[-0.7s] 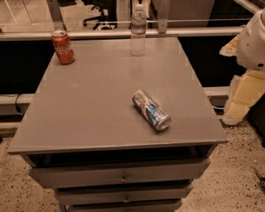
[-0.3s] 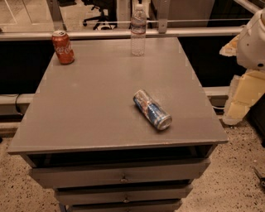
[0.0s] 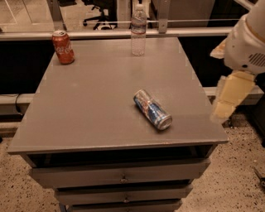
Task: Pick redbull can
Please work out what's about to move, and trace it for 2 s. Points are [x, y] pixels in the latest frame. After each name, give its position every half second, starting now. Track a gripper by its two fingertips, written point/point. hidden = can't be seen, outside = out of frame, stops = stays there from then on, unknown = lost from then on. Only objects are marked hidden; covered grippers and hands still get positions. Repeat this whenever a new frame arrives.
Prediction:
robot gripper: [217, 120]/[212, 55] [179, 119]/[187, 59] [154, 122]/[172, 69] [140, 125]/[163, 84] [138, 122]/[158, 105]

